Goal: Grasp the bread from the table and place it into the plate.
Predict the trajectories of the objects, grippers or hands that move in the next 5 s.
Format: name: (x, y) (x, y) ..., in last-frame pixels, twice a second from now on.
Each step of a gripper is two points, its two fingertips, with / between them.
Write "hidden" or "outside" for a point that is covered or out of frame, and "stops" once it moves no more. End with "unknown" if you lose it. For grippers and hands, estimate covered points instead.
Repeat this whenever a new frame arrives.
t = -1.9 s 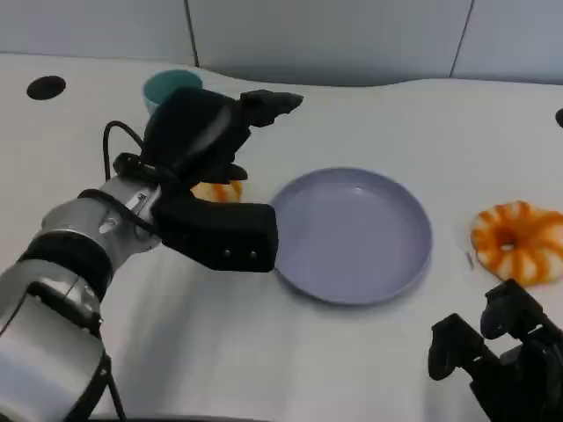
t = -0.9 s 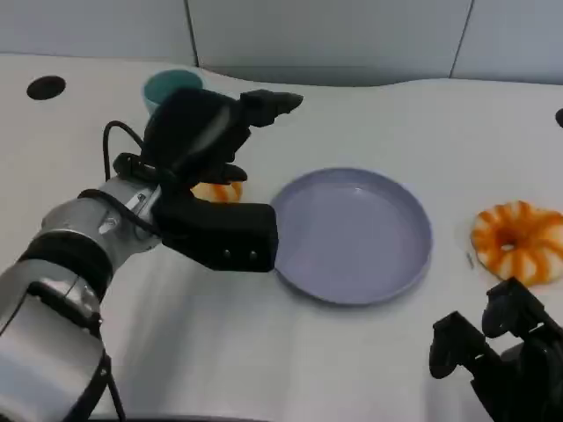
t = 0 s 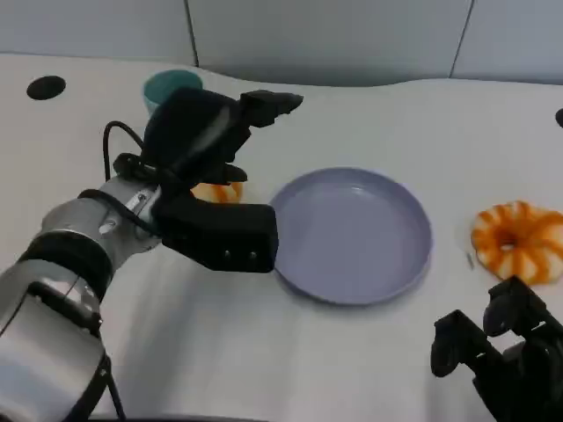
left gripper: (245, 177)/(301, 100) (246, 192)/(298, 113) (248, 207)/(296, 126) (247, 209)/(293, 127) (246, 211)/(288, 130) (249, 216)/(278, 139) (257, 228)/(253, 160) (264, 215)/(259, 149) (238, 205)/(249, 143) (180, 168)/(240, 134) (172, 147)/(235, 117)
right gripper: (439, 374)/(492, 333) (445, 377)/(497, 337) (450, 381)/(502, 340) (452, 381)/(504, 341) (454, 382)/(506, 342) (454, 380)/(505, 339) (453, 374)/(503, 333) (461, 367)/(509, 327) (459, 375)/(507, 334) (456, 373)/(503, 331) (454, 371)/(500, 329)

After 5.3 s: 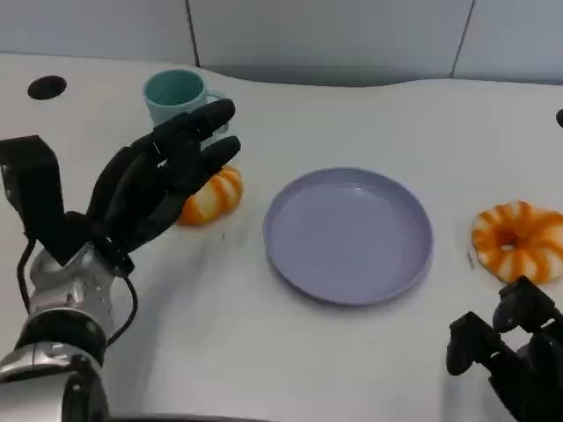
left gripper: (189, 149)/(232, 106) (226, 170)/(241, 111) (241, 185)/(249, 111) (244, 206)/(250, 124) (224, 215)/(235, 145) (202, 219)/(219, 160) (195, 219)/(215, 162) (189, 221)/(208, 171) (187, 222)/(207, 174) (180, 225)/(204, 182) (179, 226)/(203, 185)
right gripper: (454, 372)/(500, 330) (455, 373)/(501, 331) (449, 373)/(494, 330) (445, 372)/(490, 328) (442, 376)/(488, 331) (443, 383)/(491, 339) (442, 387)/(491, 343) (441, 397)/(490, 352) (439, 401)/(489, 355) (436, 408)/(486, 363) (435, 411)/(486, 366)

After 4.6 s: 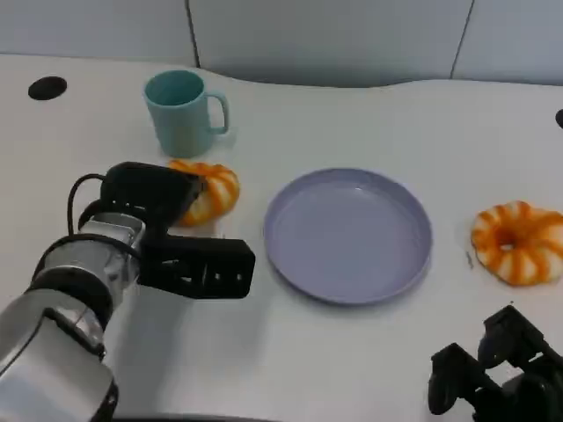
orange striped bread: (199, 192) (198, 192) (197, 192) (196, 192) (194, 192) (188, 193) (183, 193) (182, 193) (182, 193) (173, 192) (171, 192)
left gripper: (179, 226)/(203, 185) (178, 225)/(203, 183) (175, 223)/(201, 180) (171, 219)/(196, 178) (167, 218)/(192, 178) (159, 220)/(185, 181) (151, 221)/(177, 184) (150, 222)/(176, 185) (150, 222)/(176, 185) (138, 220)/(164, 187) (132, 220)/(159, 188)
right gripper: (435, 411)/(485, 366) (436, 411)/(486, 366) (437, 411)/(486, 365) (435, 408)/(485, 362) (434, 407)/(483, 362) (426, 399)/(477, 353) (419, 390)/(470, 344) (418, 389)/(469, 343) (418, 389)/(469, 343) (415, 376)/(465, 331) (411, 365)/(460, 320)

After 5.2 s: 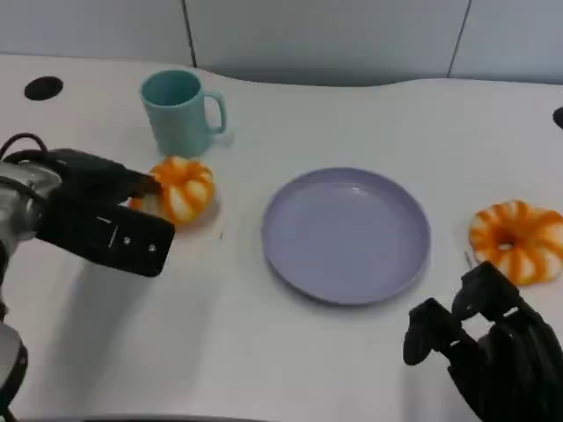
orange striped bread: (172, 192) (191, 203) stops
left gripper: (132, 220)/(159, 187) (133, 215)/(162, 179) (150, 171)/(180, 123) (168, 154)/(196, 97) (182, 141)/(208, 76) (182, 141)/(208, 76) (182, 141)/(208, 76) (183, 158)/(205, 98) stops
right gripper: (410, 362)/(458, 317) (408, 359)/(457, 314) (412, 349)/(459, 304) stops

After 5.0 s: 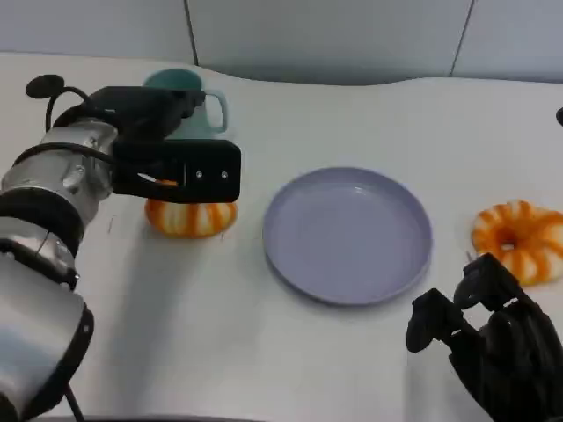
orange striped bread: (191, 203) (191, 203) (191, 203) (191, 203) (191, 203) (191, 203) (191, 203) (191, 203) (204, 201) (213, 200) (215, 200)
left gripper: (183, 158)/(204, 98) (183, 158)/(204, 98) (183, 158)/(204, 98) (183, 158)/(204, 98) (183, 158)/(204, 98) (183, 158)/(204, 98) (185, 178)/(207, 118) (186, 195)/(207, 135) (191, 215)/(203, 144) (194, 230)/(201, 149) (194, 234)/(201, 148)
right gripper: (413, 349)/(460, 306) (413, 349)/(460, 306) (413, 349)/(460, 306) (413, 349)/(460, 306) (413, 349)/(460, 306) (413, 349)/(460, 306) (416, 354)/(464, 311) (415, 355)/(463, 311) (437, 363)/(486, 320) (450, 368)/(500, 325) (449, 367)/(500, 324)

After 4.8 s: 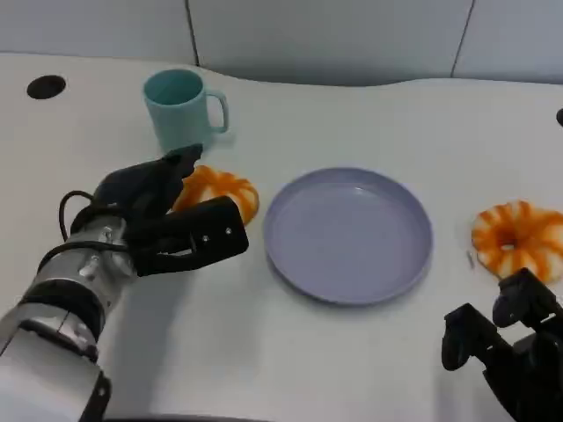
left gripper: (194, 234)/(201, 148) (194, 235)/(201, 148) (189, 239)/(202, 162) (186, 242)/(202, 171) (185, 240)/(207, 167) (187, 241)/(217, 167) (187, 244)/(222, 170) (185, 246)/(223, 173) (183, 246)/(221, 174) (180, 246)/(217, 175) (179, 246)/(216, 175)

